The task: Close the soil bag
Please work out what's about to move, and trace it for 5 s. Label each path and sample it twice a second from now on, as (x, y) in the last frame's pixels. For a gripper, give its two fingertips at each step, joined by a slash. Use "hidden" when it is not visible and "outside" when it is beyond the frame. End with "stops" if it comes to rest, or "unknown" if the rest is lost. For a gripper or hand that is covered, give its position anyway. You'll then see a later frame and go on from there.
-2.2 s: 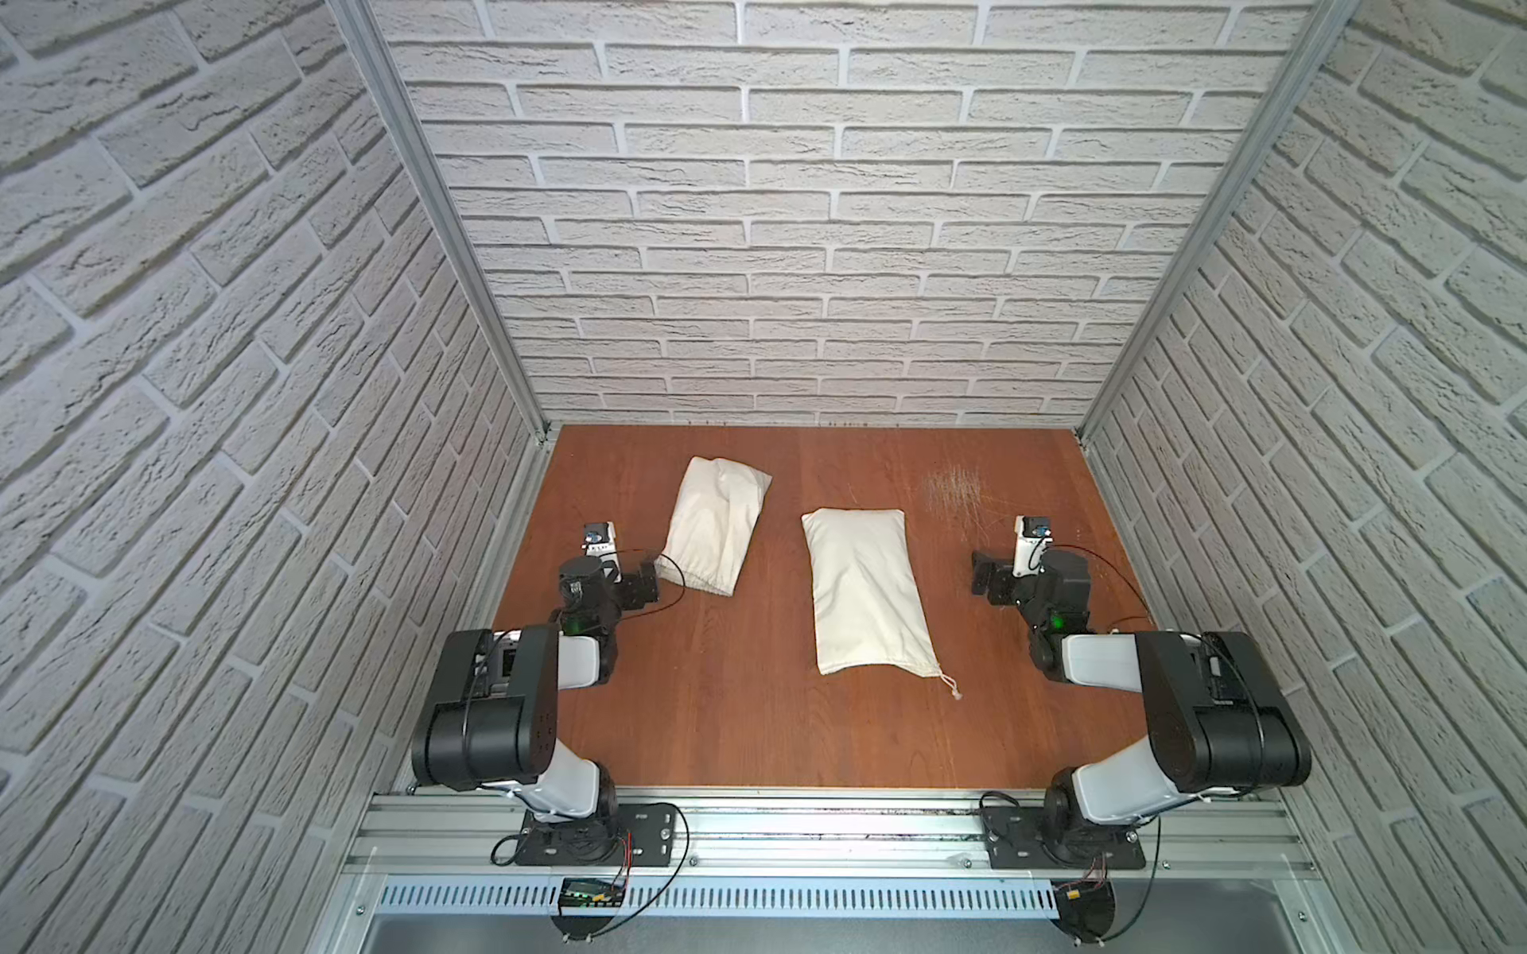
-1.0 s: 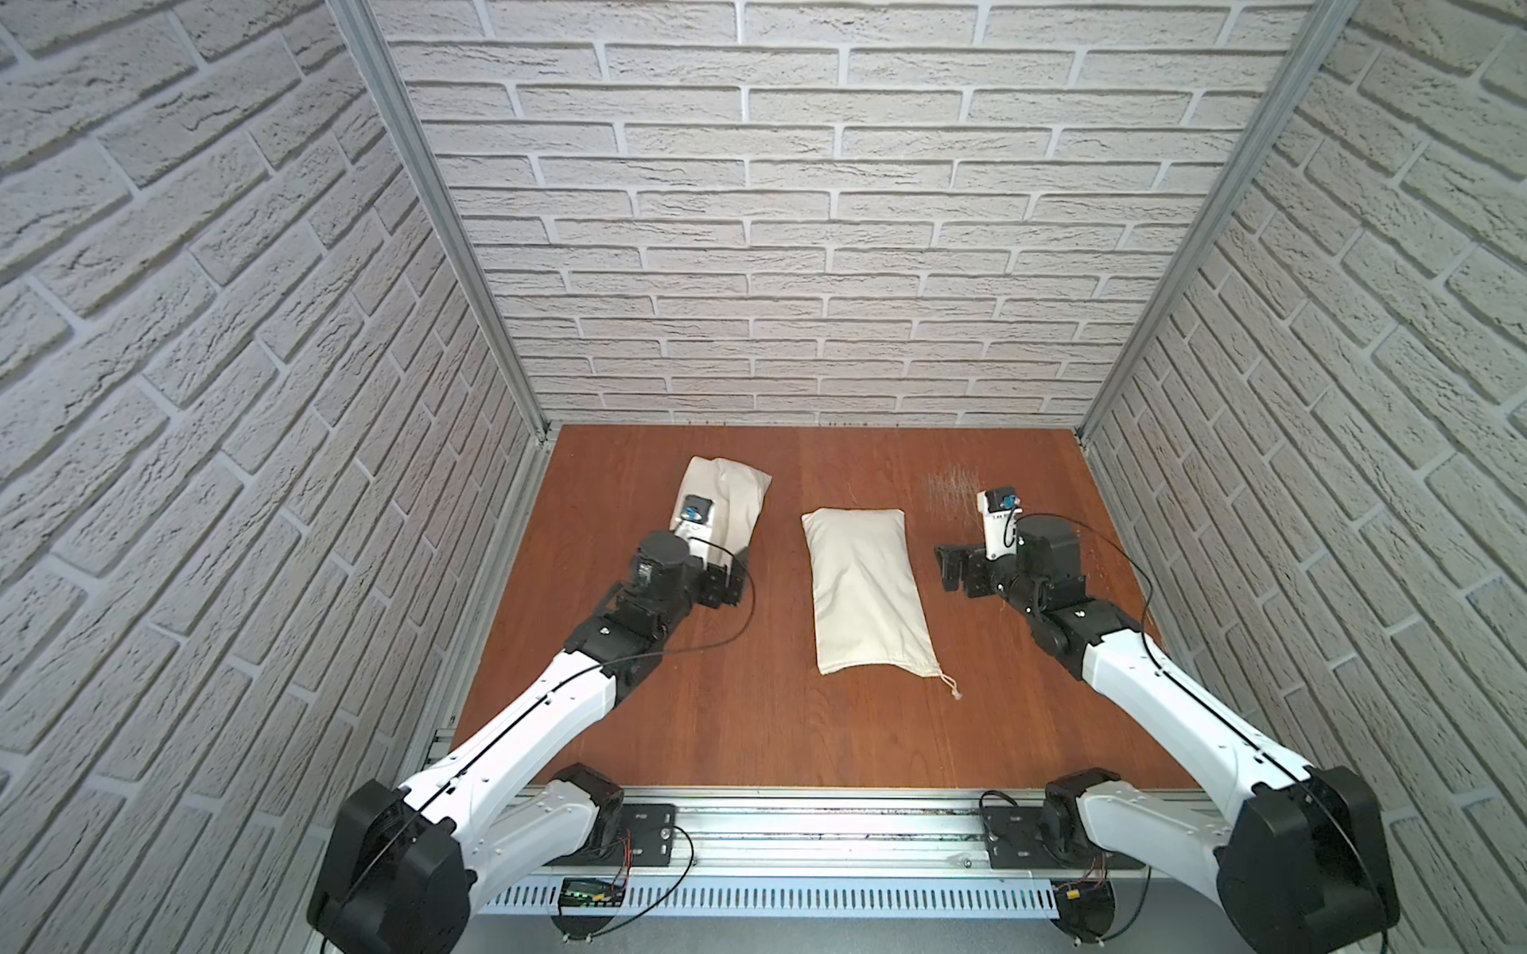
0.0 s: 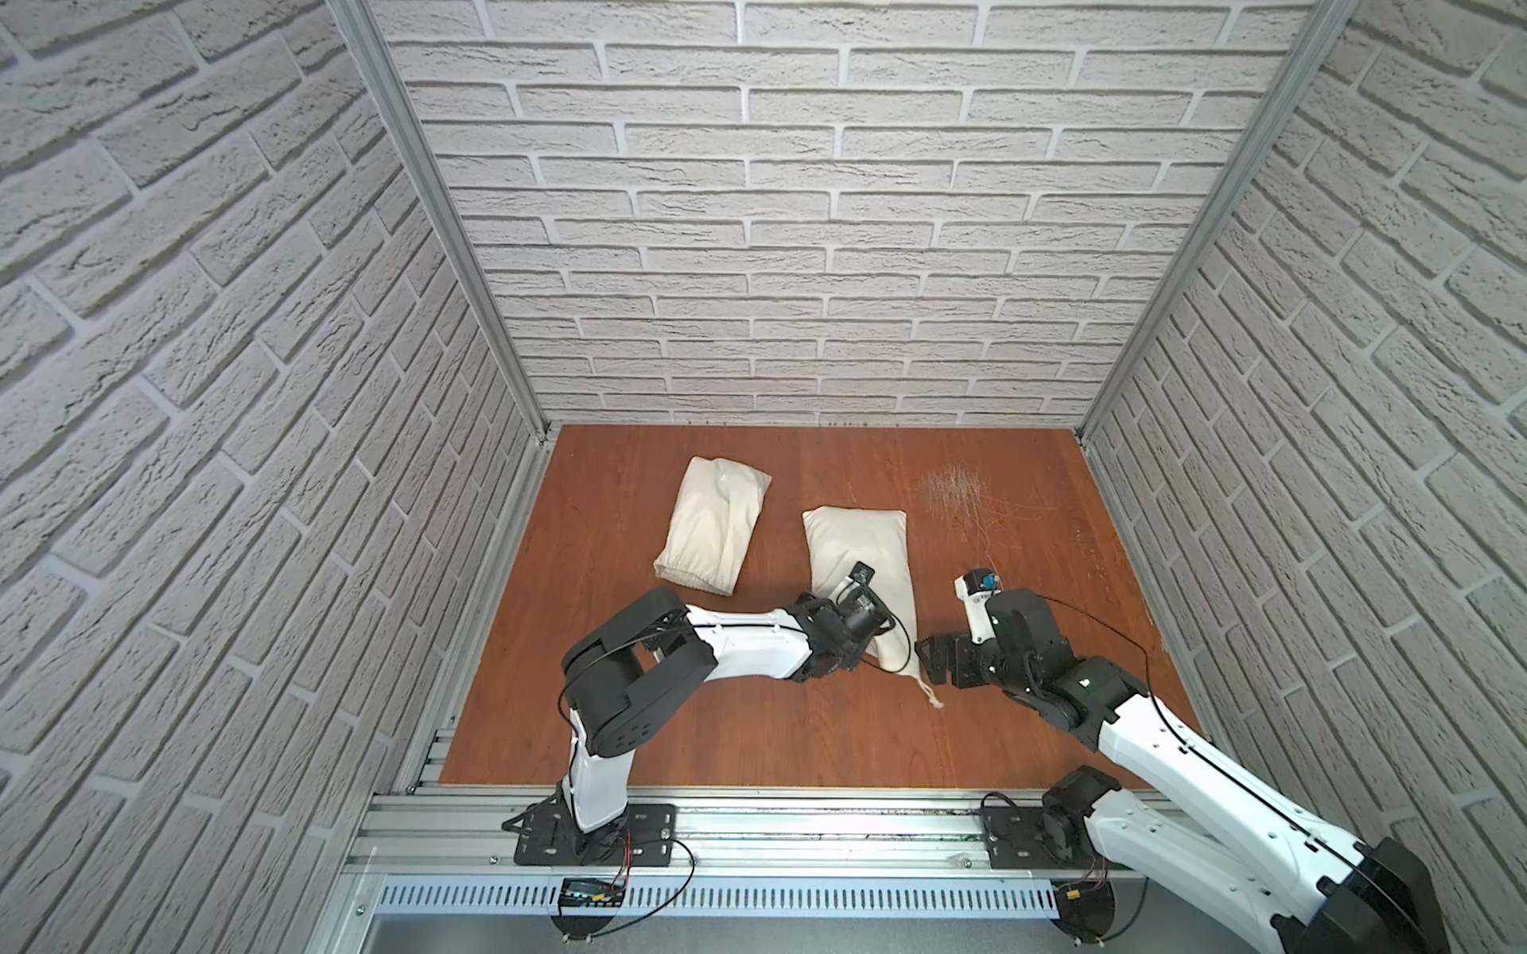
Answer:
cream drawstring cloth bag: (861, 589) (857, 571) (854, 557) (854, 561) (854, 566) (856, 568) (865, 561) (873, 553) (867, 550) stops
left gripper: (895, 632)/(885, 613) (860, 624)/(855, 610) (835, 614)/(832, 604) (845, 594)/(842, 585) (855, 574)/(851, 566) (864, 556)/(860, 549) (868, 545)/(863, 538) (871, 534)/(866, 527) (866, 539)/(858, 528) (889, 553)/(878, 536) (884, 541)/(875, 529)
right gripper: (921, 677)/(916, 646) (867, 688)/(861, 669) (827, 687)/(820, 677) (848, 638)/(843, 630) (869, 590)/(865, 582) (889, 549)/(886, 542) (906, 539)/(905, 533) (923, 529)/(923, 525) (902, 515)/(902, 509) (880, 503)/(880, 496) (877, 505)/(877, 498)

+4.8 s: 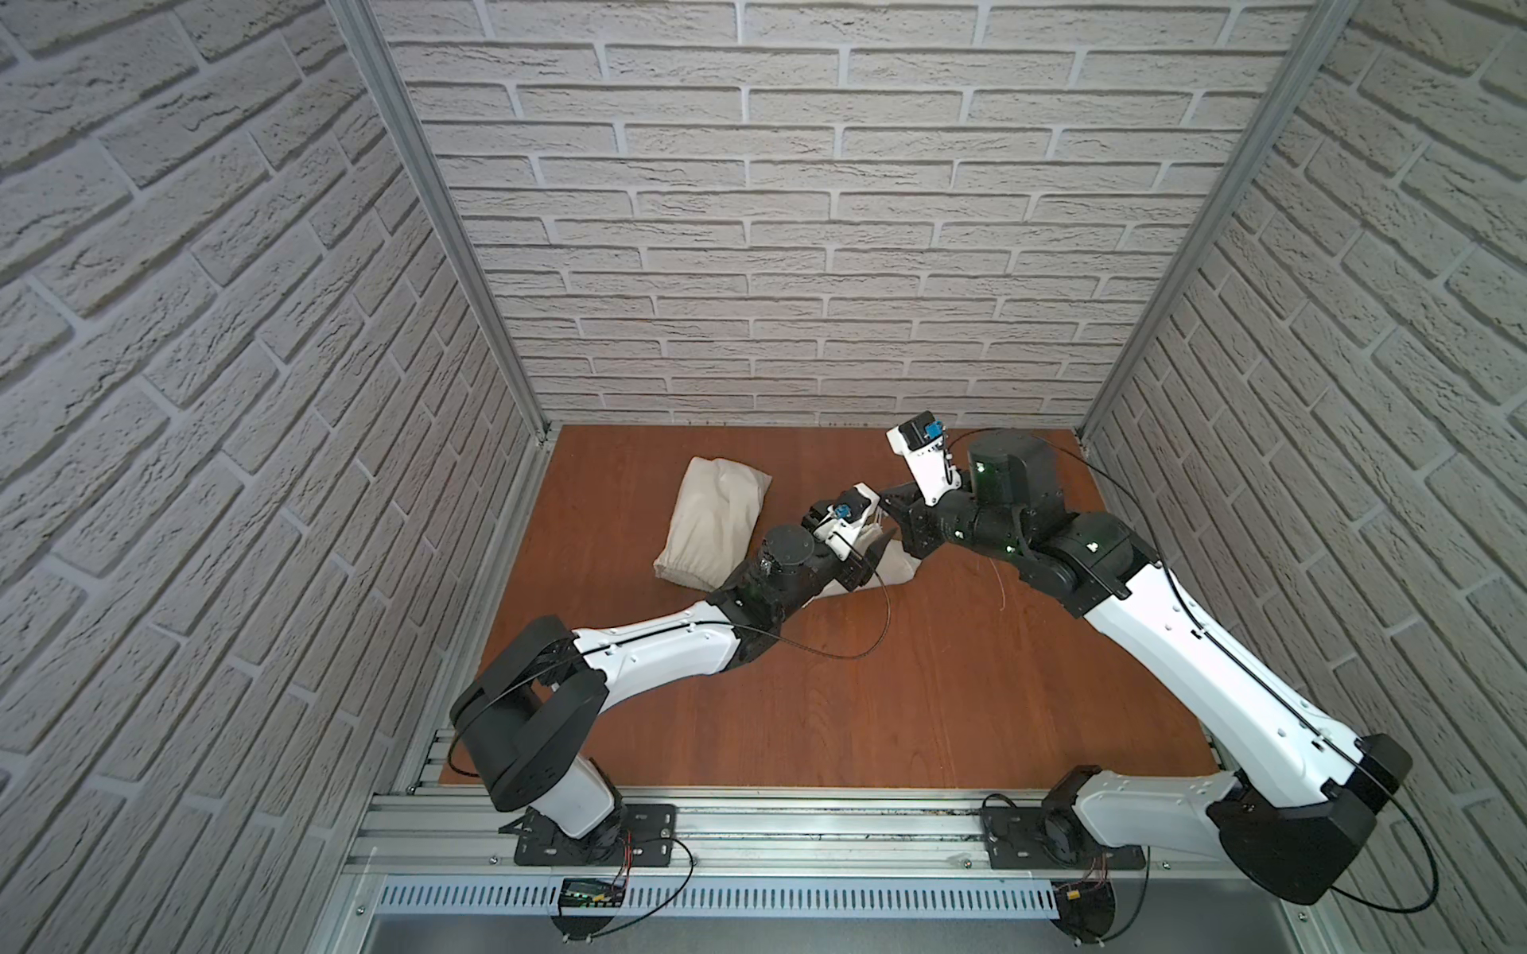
cream drawstring cloth bag: (864, 558) (859, 563) (859, 547) (848, 521) (832, 520) (829, 530) (824, 533) (829, 526) (834, 519) (840, 523) (834, 538)
left gripper: (888, 546)/(878, 532) (878, 534)/(871, 525) (861, 509)/(857, 502) (842, 470)/(837, 463) (837, 459)/(831, 452) (827, 482)/(815, 476) (823, 470)/(812, 467) (835, 459)/(826, 455) (847, 448)/(841, 442) (849, 454)/(844, 446) (827, 489)/(815, 478)
right gripper: (880, 503)/(880, 496) (871, 508)/(871, 501) (886, 498)/(886, 494) (897, 473)/(897, 468) (875, 441)/(875, 436) (822, 422)/(822, 415) (815, 422)/(815, 415) (859, 433)/(859, 427) (902, 444)/(902, 439) (920, 446)/(920, 440) (882, 422)/(882, 415)

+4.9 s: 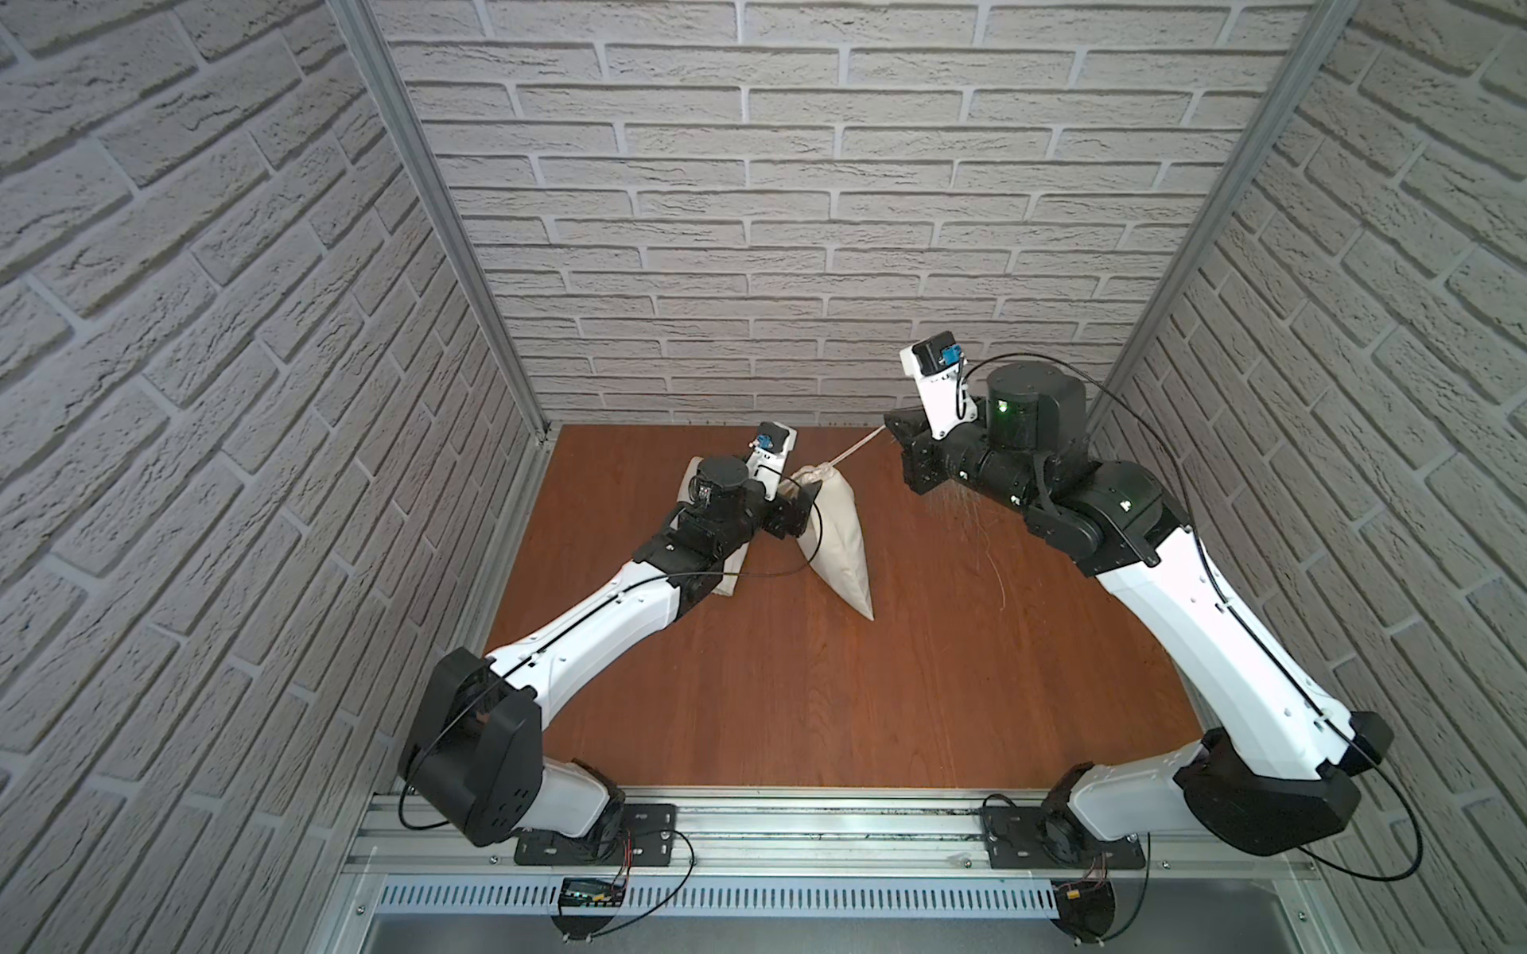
left gripper: (821, 487)/(811, 477) (854, 501)/(830, 482) (843, 478)/(828, 465) (833, 455)/(826, 448) (842, 446)/(835, 438) (838, 454)/(831, 447) (852, 463)/(841, 456) (880, 471)/(861, 465) (905, 477)/(882, 470) (904, 437)/(890, 427) (903, 411)/(898, 406)
right gripper: (885, 425)/(885, 417) (871, 413)/(871, 405) (890, 431)/(890, 425) (909, 448)/(909, 444) (918, 452)/(918, 447) (926, 464)/(926, 459) (922, 453)/(922, 447) (908, 428)/(908, 421) (898, 408)/(898, 401) (913, 417)/(913, 409) (916, 443)/(920, 430)

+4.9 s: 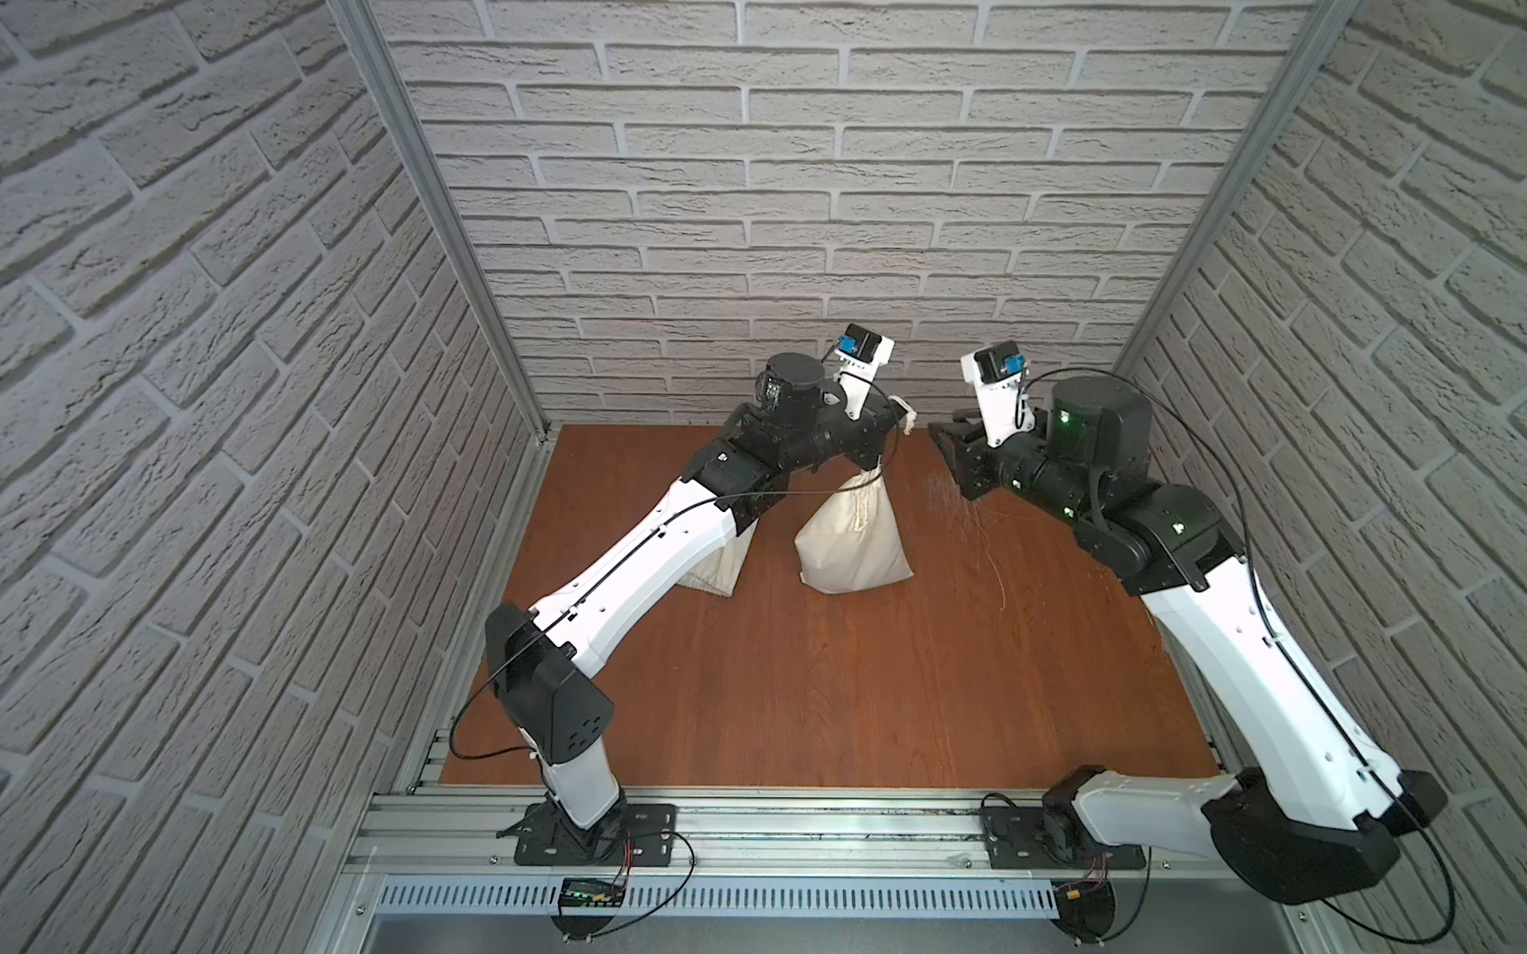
cream drawstring cloth bag: (852, 539) (852, 537) (855, 522) (860, 504) (853, 496) (801, 532) (748, 568) (724, 582) (807, 531) (852, 519) (853, 519)
left gripper: (904, 413)/(900, 408) (898, 405)/(894, 400) (889, 390)/(884, 385) (879, 373)/(874, 369) (865, 365)/(860, 360) (834, 387)/(829, 382) (803, 409)/(798, 404) (789, 422)/(784, 417) (836, 405)/(831, 401) (866, 404)/(861, 399) (880, 407)/(875, 402)
right gripper: (928, 434)/(931, 422) (870, 476)/(877, 460) (860, 460)/(868, 445) (862, 430)/(869, 416) (865, 412)/(872, 400) (873, 446)/(878, 435) (881, 481)/(885, 469) (876, 512)/(880, 498) (846, 516)/(859, 499) (855, 496)/(872, 482) (863, 487)/(878, 476)

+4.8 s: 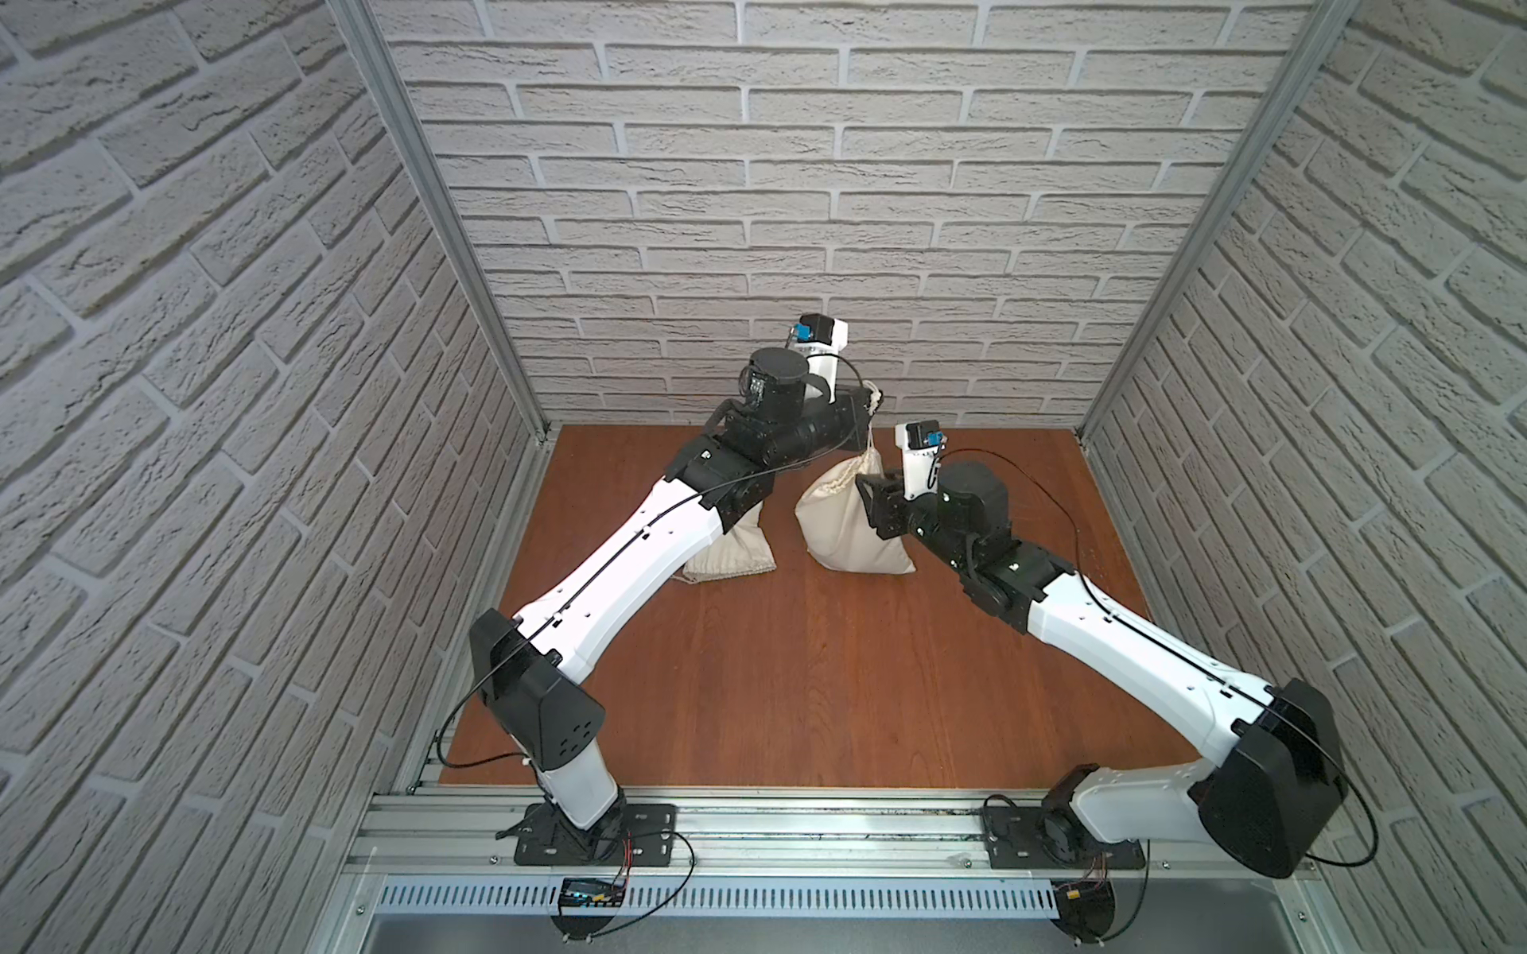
left gripper: (876, 401)/(871, 396) (886, 417)/(881, 412) (896, 433)/(891, 428) (906, 444)/(902, 439) (917, 436)/(913, 431) (928, 427)/(923, 422) (883, 425)/(878, 420) (826, 408)/(822, 404) (851, 416)/(846, 411) (920, 405)/(916, 401) (922, 409)/(917, 404)
right gripper: (856, 482)/(873, 472) (872, 494)/(886, 481) (887, 506)/(899, 489) (901, 512)/(910, 493) (909, 494)/(917, 478) (916, 477)/(923, 463) (869, 475)/(878, 463) (842, 440)/(850, 431) (852, 464)/(863, 454) (886, 479)/(901, 468) (896, 462)/(906, 452)

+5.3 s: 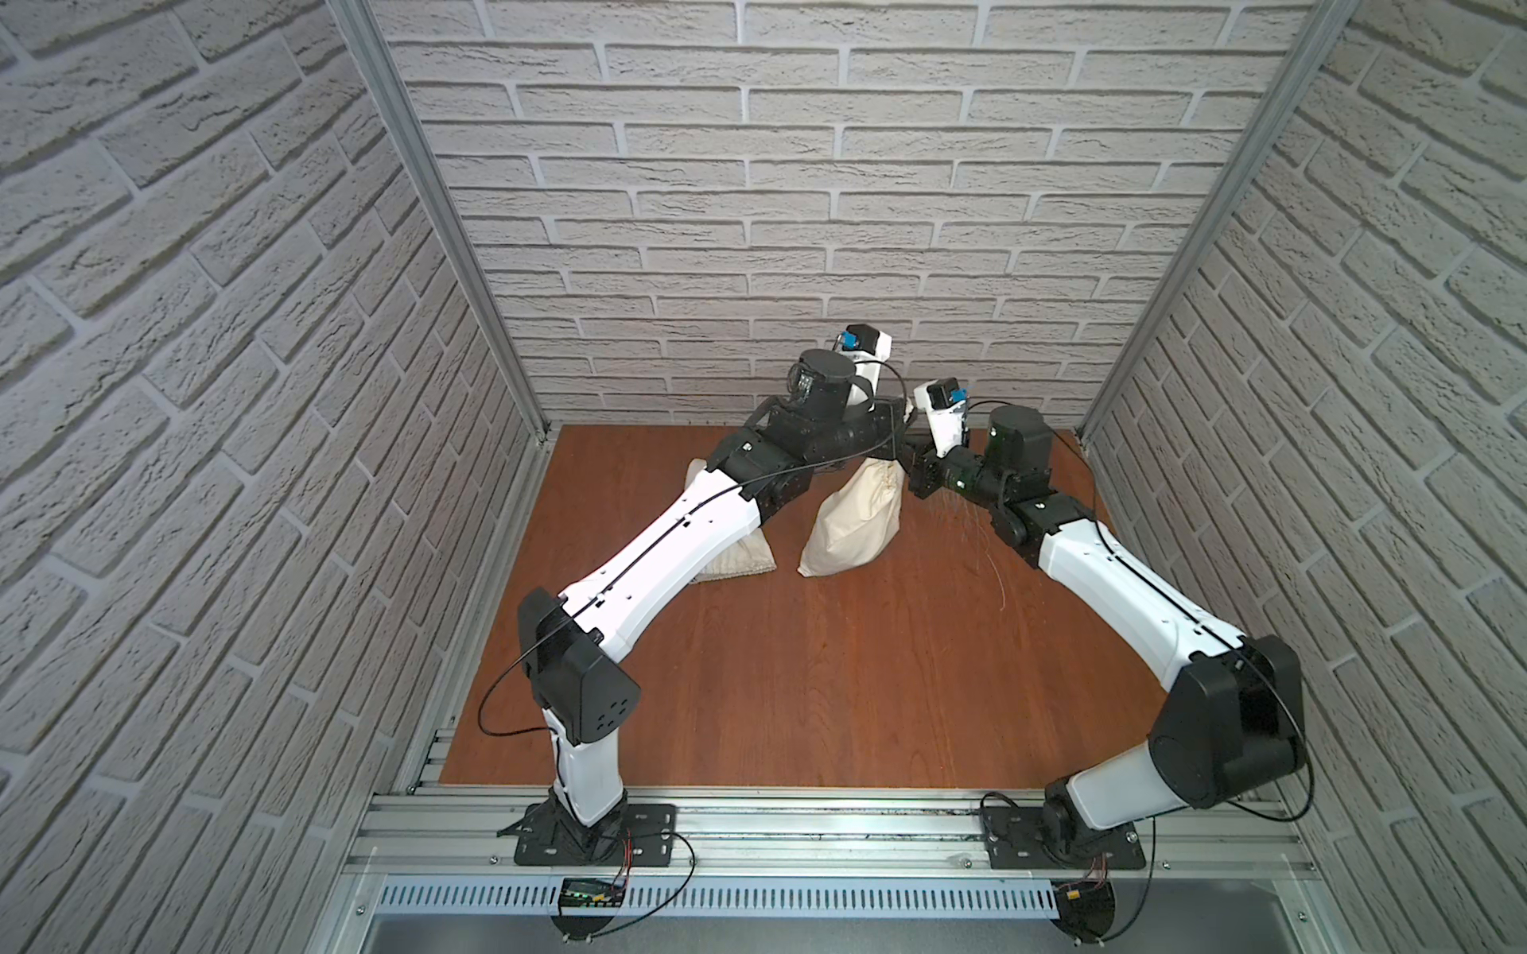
cream drawstring cloth bag: (854, 520) (847, 515) (850, 517) (854, 520) (864, 537) (859, 539) (859, 546) (857, 538) (853, 533) (846, 518) (824, 502)
left gripper: (909, 415)/(904, 410) (849, 413)/(845, 408) (834, 417)/(829, 412) (819, 421)/(814, 417) (864, 410)/(859, 405) (878, 389)/(873, 384) (878, 391)/(873, 386) (876, 395)/(871, 390) (841, 400)/(837, 395) (814, 393)/(809, 388) (794, 401)/(790, 396)
right gripper: (897, 458)/(904, 446) (854, 446)/(861, 436) (854, 445)/(861, 434) (854, 444)/(861, 432) (866, 479)/(878, 465) (873, 441)/(890, 422) (878, 463)/(897, 446) (868, 449)/(879, 438) (851, 438)/(858, 429) (839, 427)/(847, 417) (828, 428)/(835, 418)

